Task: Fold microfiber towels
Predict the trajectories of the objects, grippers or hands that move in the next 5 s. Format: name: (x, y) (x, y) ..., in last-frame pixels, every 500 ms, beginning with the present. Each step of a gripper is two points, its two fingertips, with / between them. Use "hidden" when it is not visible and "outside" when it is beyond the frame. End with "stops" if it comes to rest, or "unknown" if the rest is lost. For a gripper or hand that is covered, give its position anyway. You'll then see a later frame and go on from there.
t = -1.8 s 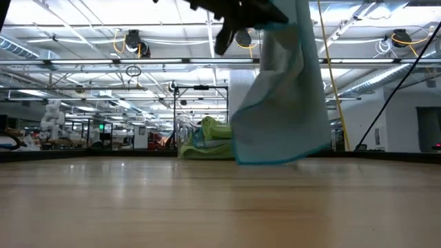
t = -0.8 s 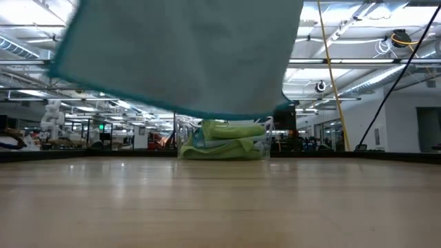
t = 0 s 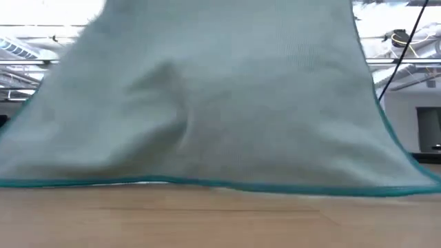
light blue towel with teal trim: (224, 93) (227, 127) (229, 134) (230, 140) (231, 144) (229, 140) (229, 141) (231, 145) (233, 148) (235, 151) (236, 155)
robot's left gripper: outside (139, 57)/(139, 57) (136, 97)/(136, 97) (145, 100)/(145, 100) (155, 98)/(155, 98) (157, 88)/(157, 88) (152, 93)/(152, 93) (142, 110)/(142, 110) (135, 129)/(135, 128) (131, 140)/(131, 139) (135, 132)/(135, 132)
robot's right gripper: outside (312, 54)/(312, 54) (320, 106)/(320, 106) (301, 108)/(301, 108) (292, 102)/(292, 102) (294, 88)/(294, 88) (312, 108)/(312, 108) (323, 120)/(323, 120) (340, 133)/(340, 133) (350, 143)/(350, 143) (356, 145)/(356, 146)

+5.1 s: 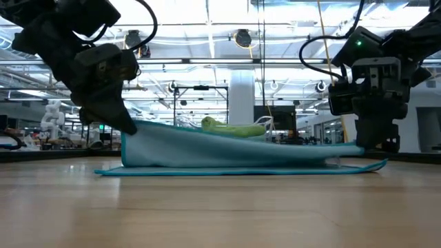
light blue towel with teal trim: (236, 156) (237, 160) (238, 161) (238, 161) (237, 161) (236, 162) (234, 163) stops
robot's left gripper: (135, 133)/(135, 133) (137, 133)/(140, 125) (99, 130)/(99, 104) (120, 114)/(130, 92) (106, 156)/(132, 135) (137, 135)/(139, 133) (108, 131)/(111, 127) (93, 23)/outside (161, 86)/(167, 70) (143, 156)/(144, 155) (140, 164)/(142, 163)
robot's right gripper: (359, 145)/(359, 148) (363, 138)/(366, 149) (376, 132)/(382, 150) (317, 95)/(325, 113) (316, 122)/(322, 132) (316, 129)/(321, 135) (329, 141)/(334, 148) (326, 138)/(331, 145) (356, 136)/(362, 142) (313, 134)/(313, 134) (319, 161)/(319, 161)

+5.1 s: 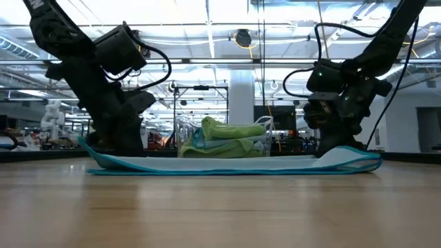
robot's left gripper: (140, 167)/(141, 166) (158, 150)/(159, 148) (160, 139)/(161, 136) (141, 162)/(142, 160) (139, 168)/(140, 168) (179, 113)/(181, 110) (252, 87)/(254, 84) (278, 160)/(281, 157) (195, 172)/(197, 170) (191, 102)/(191, 100) (268, 19)/outside
robot's right gripper: (322, 163)/(322, 163) (331, 132)/(331, 132) (327, 125)/(327, 125) (343, 171)/(343, 171) (361, 167)/(361, 167) (317, 125)/(317, 126) (318, 147)/(318, 147) (321, 166)/(321, 166) (336, 158)/(336, 158) (332, 122)/(332, 122) (384, 128)/(385, 130)

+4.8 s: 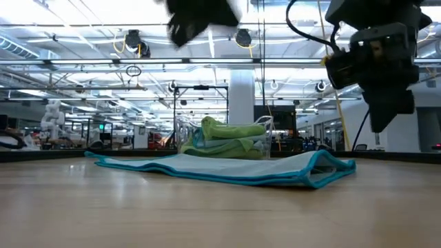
light blue towel with teal trim: (233, 169) (233, 169) (233, 169) (235, 170) (236, 170) (237, 170) (241, 169) (248, 160) (250, 153) (253, 136) (248, 112)
robot's left gripper: (232, 35)/(233, 28) (281, 98)/(298, 79) (292, 155)/(307, 163) (304, 184)/(314, 195) (303, 203)/(304, 204) (310, 190)/(311, 190) (307, 179)/(307, 179) (290, 115)/(290, 114) (283, 112)/(283, 112) (277, 50)/(278, 49) outside
robot's right gripper: (376, 128)/(377, 129) (387, 137)/(386, 140) (390, 140)/(390, 144) (377, 137)/(378, 141) (368, 132)/(366, 136) (391, 139)/(365, 142) (390, 154)/(359, 149) (385, 172)/(352, 164) (379, 190)/(371, 188) (367, 119)/(367, 119) outside

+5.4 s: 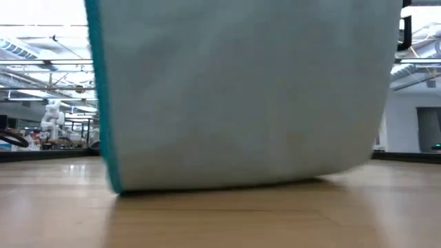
light blue towel with teal trim: (245, 93) (217, 141) (215, 155) (224, 162) (218, 144) (214, 141) (219, 159) (221, 164) (220, 172) stops
robot's left gripper: outside (117, 33)/(117, 32) (164, 69)/(164, 68) (164, 114)/(164, 114) (160, 115)/(160, 114) (137, 46)/(137, 45) (146, 117)/(146, 117) (147, 124)/(147, 124) (154, 122)/(155, 122) (147, 95)/(157, 82) (175, 155)/(180, 149)
robot's right gripper: outside (291, 83)/(291, 83) (282, 117)/(282, 117) (273, 129)/(273, 129) (282, 122)/(282, 122) (292, 98)/(292, 98) (279, 122)/(279, 122) (280, 125)/(280, 125) (270, 123)/(282, 140) (265, 86)/(277, 112) (275, 142)/(280, 150)

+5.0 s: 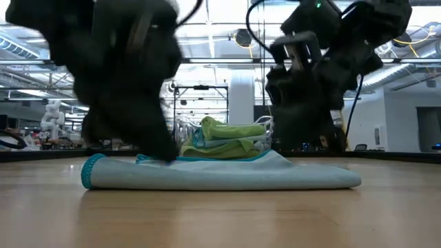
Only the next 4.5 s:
light blue towel with teal trim: (220, 172) (210, 172) (199, 172) (196, 172) (196, 172) (196, 172) (201, 172) (207, 172) (219, 172) (229, 172)
robot's left gripper: (175, 155)/(180, 149) (156, 180)/(156, 180) (137, 112)/(136, 109) (99, 113)/(58, 111) (88, 147)/(66, 138) (50, 146)/(91, 119) (48, 138)/(105, 113) (71, 193)/(119, 167) (116, 189)/(148, 171) (120, 188)/(144, 176)
robot's right gripper: (275, 142)/(280, 150) (305, 171)/(309, 177) (309, 128)/(313, 137) (301, 53)/(294, 85) (268, 75)/(281, 114) (260, 67)/(271, 108) (206, 47)/(214, 75) (191, 74)/(203, 101) (193, 73)/(206, 102) (196, 86)/(212, 110)

